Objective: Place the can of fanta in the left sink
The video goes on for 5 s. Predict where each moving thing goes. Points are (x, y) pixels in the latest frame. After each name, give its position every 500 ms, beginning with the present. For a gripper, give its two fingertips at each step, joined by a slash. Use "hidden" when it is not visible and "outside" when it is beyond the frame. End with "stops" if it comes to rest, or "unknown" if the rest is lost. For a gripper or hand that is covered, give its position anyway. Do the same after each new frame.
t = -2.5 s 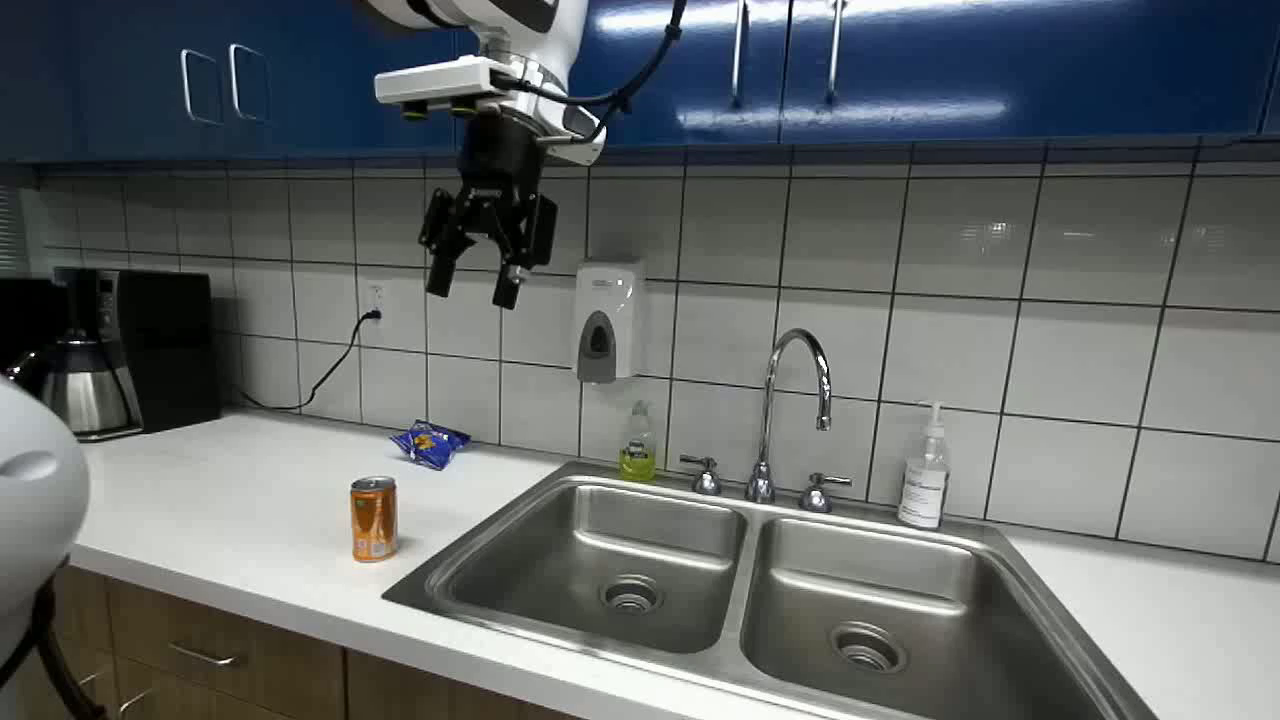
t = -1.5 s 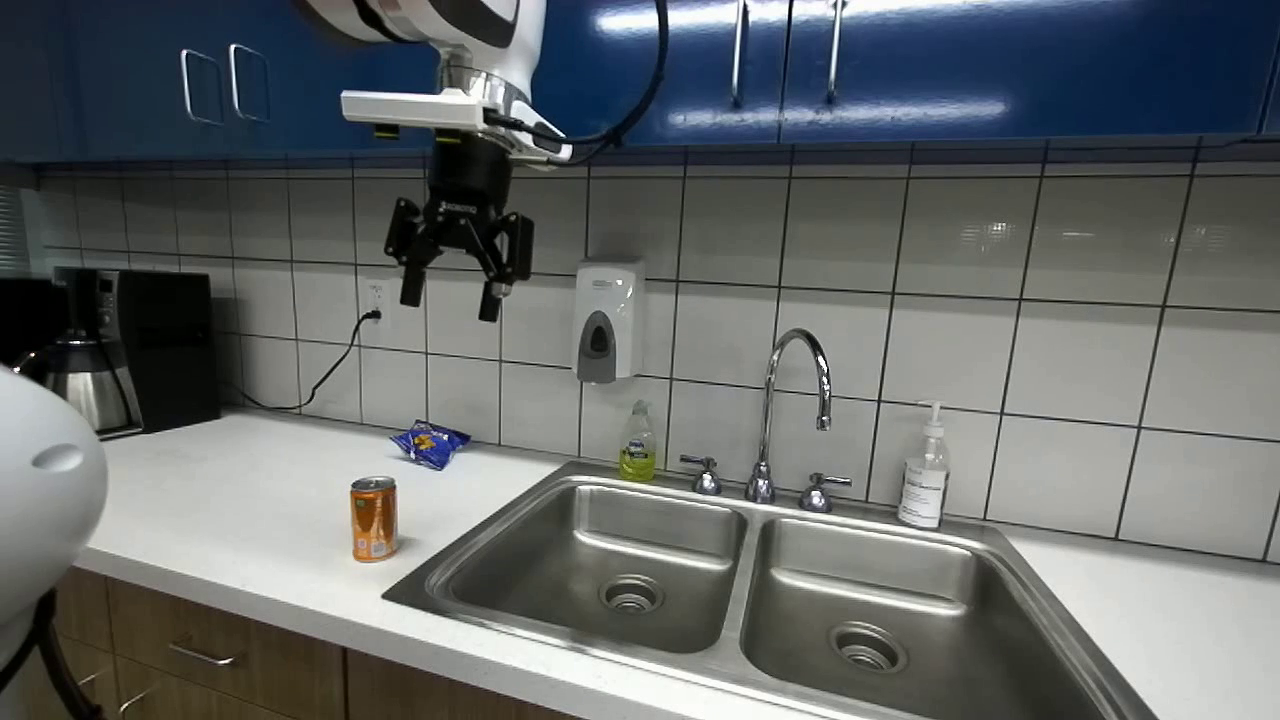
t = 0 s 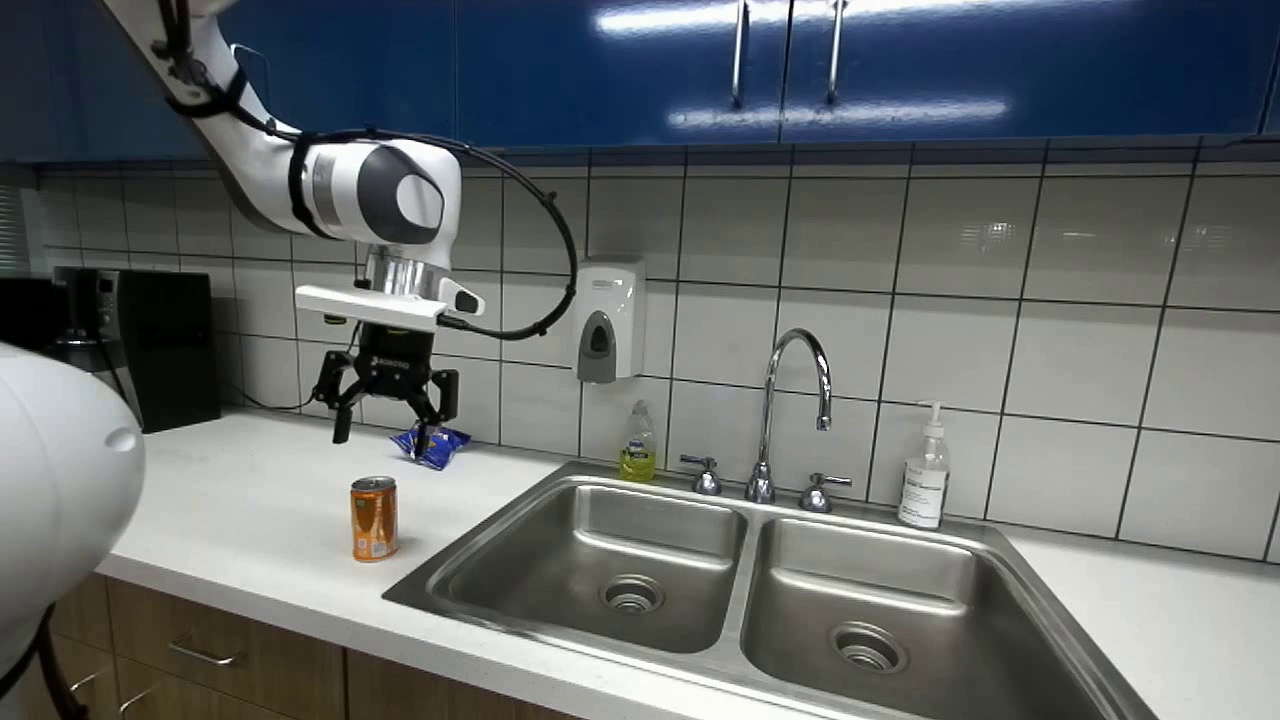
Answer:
orange Fanta can: (374, 518) (374, 518) (374, 518) (374, 518) (374, 518) (374, 518) (374, 518) (374, 518) (374, 518) (381, 509) (395, 490)
gripper: (420, 454)/(344, 443) (414, 488)/(340, 478) (391, 487)/(315, 479) (377, 490)/(301, 482) (381, 502)/(307, 495) (387, 504)/(316, 495) (399, 501)/(330, 493) (403, 501)/(336, 493) (405, 503)/(339, 495) (399, 507)/(354, 502) (409, 499)/(365, 494)

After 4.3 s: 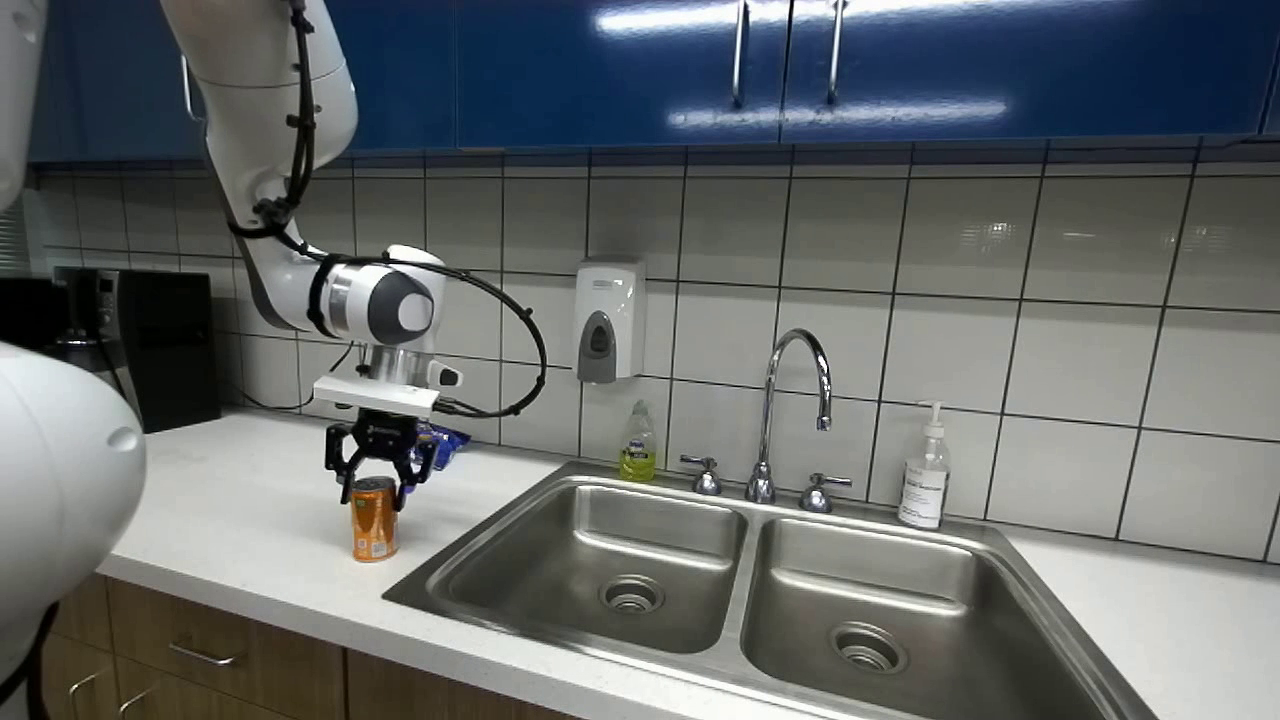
orange Fanta can: (374, 518) (388, 499) (403, 480) (421, 462) (493, 468) (542, 496) (583, 531) (613, 562) (620, 587) (620, 605) (619, 613)
gripper: (399, 508)/(347, 502) (402, 506)/(358, 501) (419, 480)/(376, 476) (440, 453)/(399, 448) (510, 457)/(471, 452) (583, 474)/(545, 467) (617, 521)/(580, 512) (633, 554)/(597, 544) (641, 581)/(606, 568) (637, 605)/(603, 590) (636, 615)/(601, 600)

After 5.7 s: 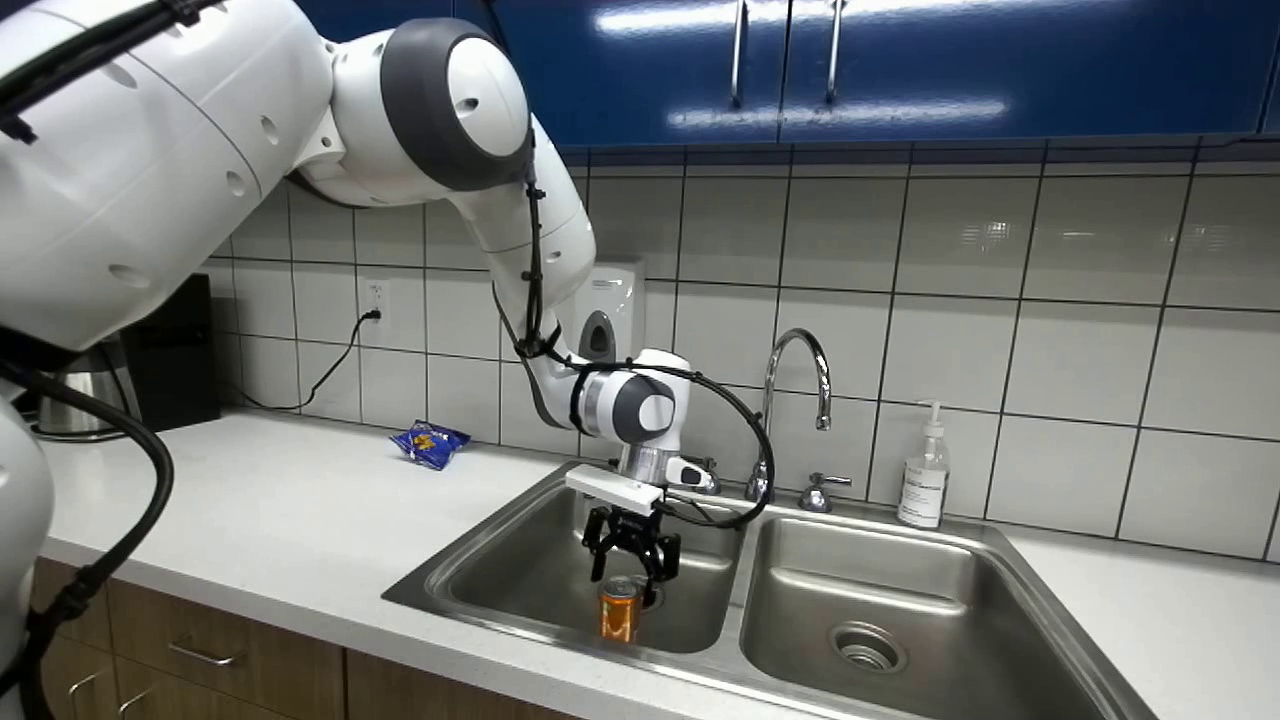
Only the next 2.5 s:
gripper: (647, 605)/(597, 584) (658, 553)/(608, 534) (652, 518)/(598, 502) (621, 502)/(562, 488) (576, 502)/(511, 485) (548, 492)/(478, 473)

